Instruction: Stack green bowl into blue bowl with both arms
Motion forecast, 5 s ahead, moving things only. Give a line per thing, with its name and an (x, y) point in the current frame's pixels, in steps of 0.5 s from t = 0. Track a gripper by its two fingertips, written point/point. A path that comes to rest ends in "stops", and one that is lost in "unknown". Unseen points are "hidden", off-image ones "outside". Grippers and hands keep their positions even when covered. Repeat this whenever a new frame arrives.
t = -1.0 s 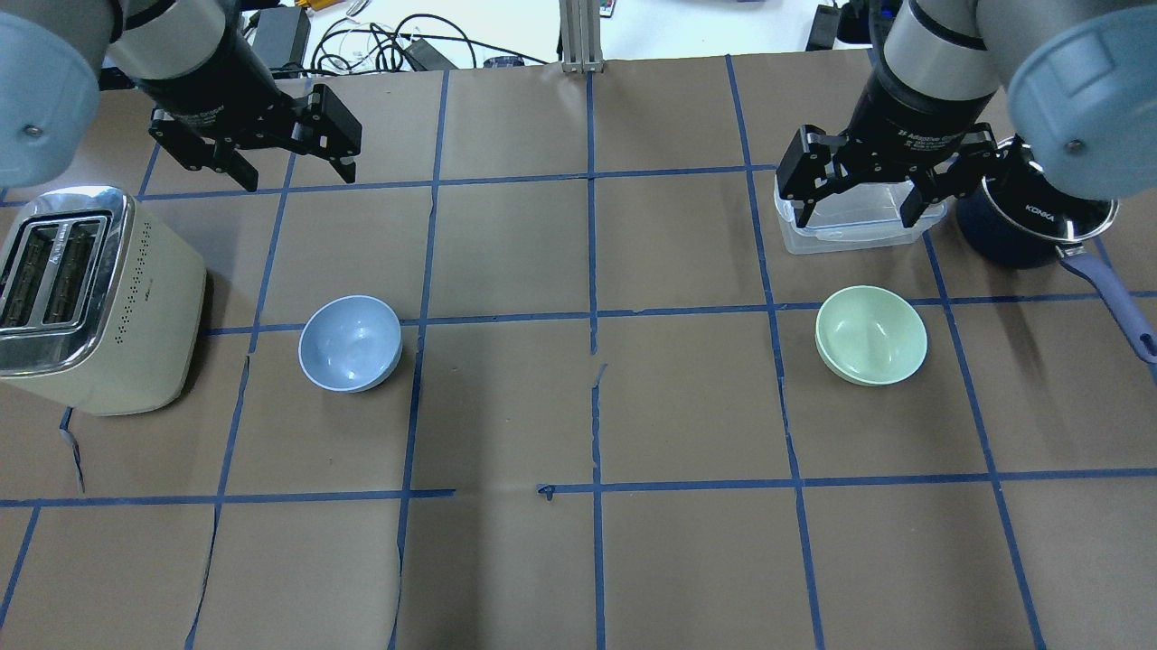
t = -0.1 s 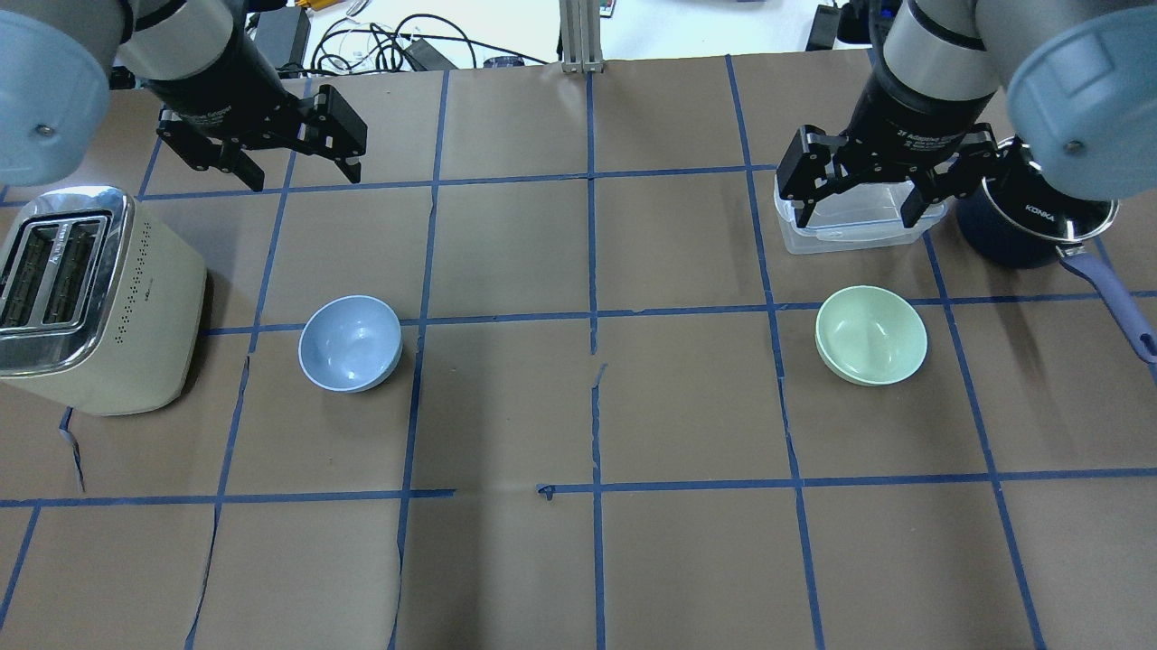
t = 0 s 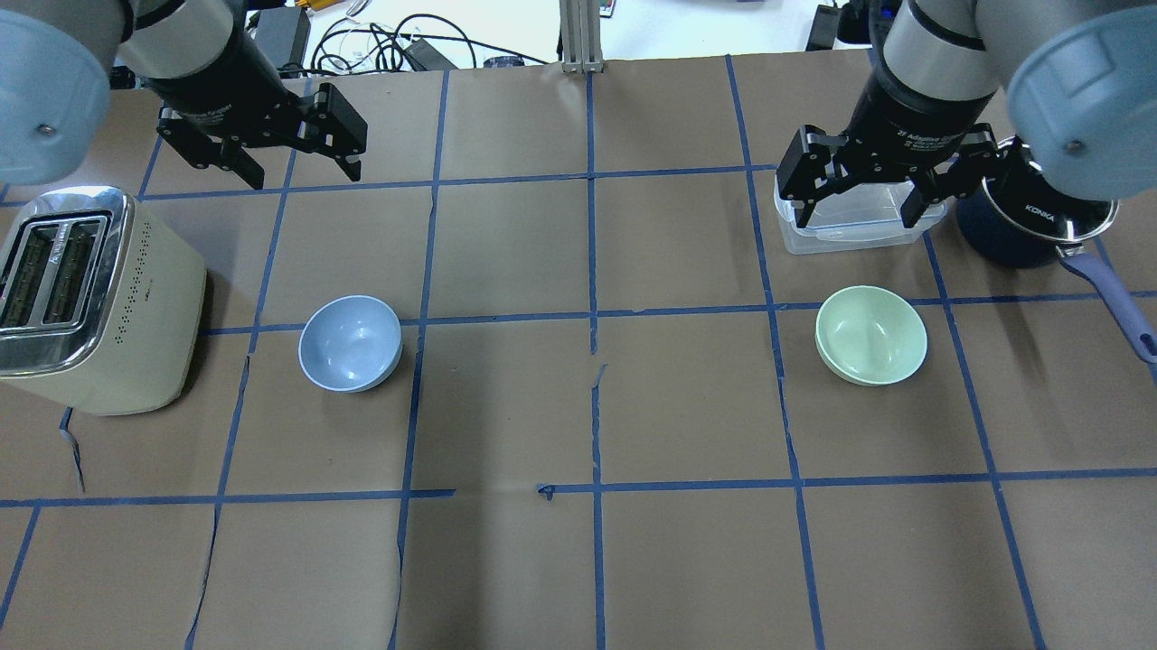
blue bowl: (351, 343) (351, 343) (351, 343) (351, 343) (351, 343) (351, 343) (351, 343) (355, 344) (394, 320) (502, 298) (580, 284)
green bowl: (871, 336) (871, 336) (871, 336) (871, 336) (871, 336) (871, 336) (871, 336) (871, 336) (871, 336) (875, 336) (886, 317)
robot's left gripper: (259, 185)/(350, 178) (257, 183)/(349, 176) (260, 186)/(351, 179) (260, 191)/(350, 185) (234, 242)/(315, 233) (236, 316)/(305, 308) (276, 359)/(320, 355) (311, 356)/(315, 355) (344, 330)/(346, 329) (466, 310)/(469, 309) (530, 298)/(533, 297)
robot's right gripper: (802, 220)/(899, 221) (802, 220)/(899, 221) (802, 221)/(899, 221) (803, 222)/(901, 222) (814, 223)/(910, 224) (834, 245)/(920, 249) (815, 278)/(889, 280) (802, 316)/(871, 317) (795, 333)/(860, 334) (816, 344)/(829, 344) (823, 327)/(827, 327)

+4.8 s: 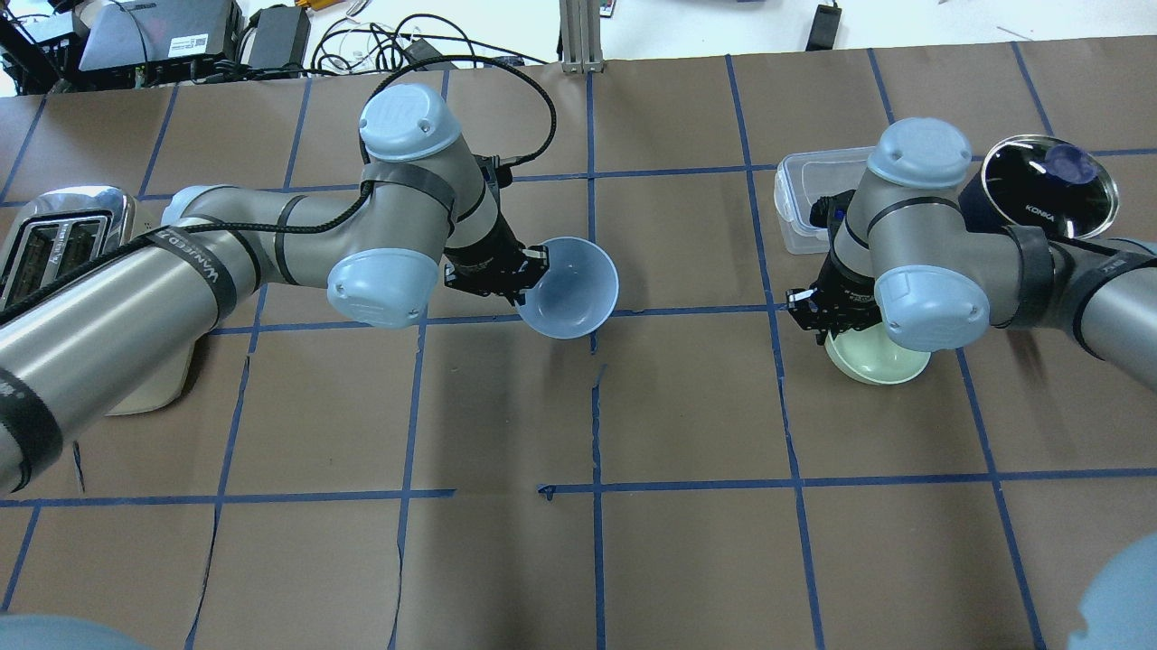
blue bowl: (568, 287) (594, 279) stops
green bowl: (879, 336) (894, 294) (895, 260) (854, 241) (757, 234) (666, 239) (612, 260) (605, 272) stops
robot's left gripper: (515, 300)/(518, 300) (547, 294)/(550, 293) (554, 298)/(561, 295) (510, 274)/(549, 264) (392, 223)/(445, 222) (286, 184)/(369, 191) (264, 185)/(357, 190) (258, 185)/(350, 189) stops
robot's right gripper: (819, 338)/(825, 339) (832, 298)/(836, 298) (841, 248)/(845, 248) (796, 235)/(800, 236) (700, 220)/(704, 221) (614, 225)/(617, 226) (569, 250)/(573, 252) (558, 253)/(574, 258) (554, 197)/(616, 215) (662, 136)/(739, 147) (754, 163)/(845, 166)

